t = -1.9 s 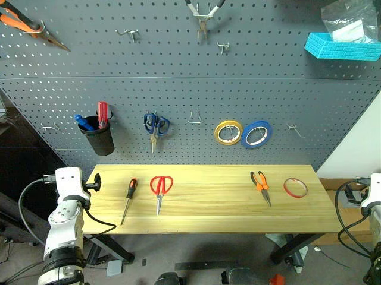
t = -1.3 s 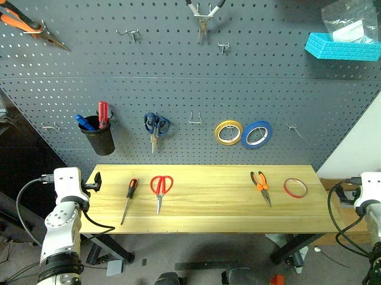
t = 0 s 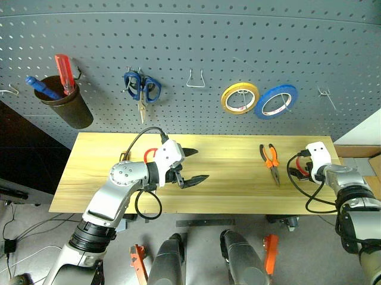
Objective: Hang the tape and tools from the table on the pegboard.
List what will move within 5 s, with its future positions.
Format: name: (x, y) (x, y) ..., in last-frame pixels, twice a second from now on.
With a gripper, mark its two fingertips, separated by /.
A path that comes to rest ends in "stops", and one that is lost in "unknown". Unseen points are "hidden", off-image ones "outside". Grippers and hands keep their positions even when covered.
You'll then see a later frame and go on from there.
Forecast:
red tape roll: (308, 165) (320, 164) (332, 162) (326, 144) (321, 126) (315, 108) (321, 104) (319, 104) (316, 103) (319, 105) (322, 108)
orange and black pliers: (271, 162) (270, 161) (269, 160) (266, 158) (265, 158) (264, 157) (266, 155) (267, 152) (254, 150) (226, 107) (202, 61)
left gripper: (199, 151)/(210, 176) (213, 147)/(222, 174) (227, 142)/(235, 173) (226, 140)/(234, 170) (215, 141)/(222, 169) (204, 142)/(210, 168) (199, 142)/(204, 167) (194, 143)/(200, 167) (178, 137)/(189, 159) (153, 131)/(170, 149) (137, 130)/(157, 147)
right gripper: (291, 169)/(316, 164) (305, 169)/(322, 166) (320, 169)/(328, 168) (303, 163)/(314, 161) (282, 160)/(301, 158) (261, 157)/(287, 154) (257, 155)/(281, 154) (262, 154)/(273, 154) (251, 155)/(259, 153) (222, 117)/(231, 115) (197, 76)/(207, 74)

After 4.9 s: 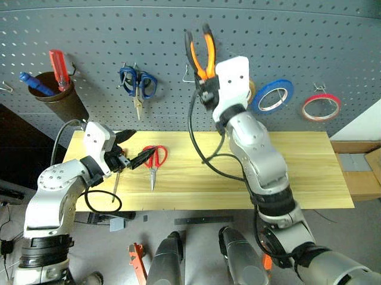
red tape roll: (321, 107) (324, 111) (328, 114) (327, 115) (329, 116) (332, 116) (331, 116) (331, 117) (330, 116) (324, 115) (325, 115)
orange and black pliers: (203, 63) (198, 51) (193, 39) (197, 41) (204, 53) (204, 67) (203, 72) (203, 72) (202, 72) (199, 71) (199, 71)
red-handled scissors: (154, 163) (157, 162) (160, 161) (161, 161) (162, 160) (162, 160) (162, 160) (162, 161) (163, 160) (164, 163) (161, 147)
black and orange screwdriver: (119, 171) (122, 169) (125, 167) stops
left gripper: (136, 131)/(157, 147) (141, 129)/(161, 147) (146, 128)/(165, 147) (151, 125)/(170, 145) (157, 125)/(176, 144) (160, 127)/(178, 146) (151, 145)/(174, 159) (144, 160)/(170, 167) (148, 164)/(167, 167) (157, 169)/(163, 171) (154, 156)/(161, 157)
right gripper: (198, 78)/(208, 77) (194, 68)/(203, 65) (189, 57)/(198, 54) (193, 60)/(202, 57) (200, 72)/(208, 69) (199, 86)/(219, 82) (188, 121)/(215, 109) (180, 155)/(204, 137) (181, 169)/(202, 148) (190, 166)/(208, 144) (200, 161)/(215, 133)

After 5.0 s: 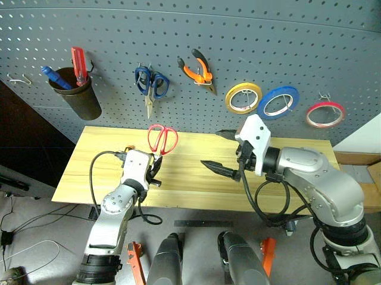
red tape roll: (325, 115) (327, 115) (327, 115) (327, 115) (323, 113) (325, 109) (327, 106) (322, 105) (327, 106) (327, 109) (324, 111)
orange and black pliers: (199, 71) (199, 72) (199, 72) (200, 72) (195, 71) (193, 67) (191, 64) (188, 62) (191, 62) (196, 66) (195, 68)
red-handled scissors: (161, 147) (147, 103) (148, 99) (152, 100) (146, 96) (141, 91) (136, 88) (135, 87) (136, 85) (140, 87) (141, 89)
black and orange screwdriver: (124, 167) (124, 167) (124, 167) hidden (121, 169) (120, 166) (119, 165) (114, 167) (106, 129) (78, 37) (61, 39)
left gripper: (154, 156)/(161, 157) (137, 114)/(148, 118) (139, 107)/(150, 112) (144, 109)/(155, 113) (121, 139)/(146, 142) (102, 156)/(132, 158) (106, 156)/(126, 157) (112, 157)/(121, 158) (101, 119)/(113, 119) (66, 24)/(87, 26) (45, 21)/(69, 23)
right gripper: (200, 161)/(215, 133) (208, 148)/(222, 113) (208, 140)/(222, 106) (200, 122)/(217, 87) (189, 144)/(209, 118) (175, 157)/(195, 134) (165, 156)/(181, 133) (166, 149)/(180, 128) (172, 132)/(189, 97) (166, 119)/(180, 80) (161, 113)/(177, 74)

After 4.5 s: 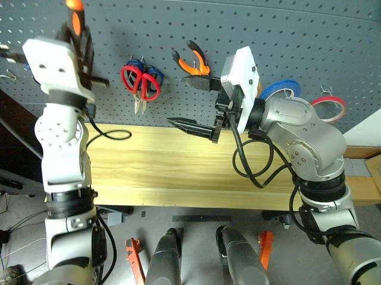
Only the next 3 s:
red tape roll: (327, 109) (324, 111) (321, 112) (319, 113) (316, 113) (308, 119) (297, 128)
orange and black pliers: (196, 66) (195, 68) (195, 70) (194, 72) (193, 74) (191, 84) (192, 98)
red-handled scissors: (140, 87) (141, 89) (142, 91) (143, 92) (143, 94) (146, 103) (152, 115)
black and orange screwdriver: (78, 37) (61, 39) (44, 41) (41, 54) (74, 90) (82, 100) (96, 108)
left gripper: (66, 24)/(87, 26) (45, 21)/(69, 23) (23, 18)/(52, 21) (7, 18)/(44, 19) (56, 26)/(102, 37) (133, 76)/(168, 95) (141, 150)/(167, 155)
right gripper: (166, 119)/(180, 80) (161, 113)/(177, 74) (156, 108)/(173, 68) (153, 103)/(171, 63) (173, 116)/(190, 78) (213, 144)/(230, 118) (238, 159)/(261, 150)

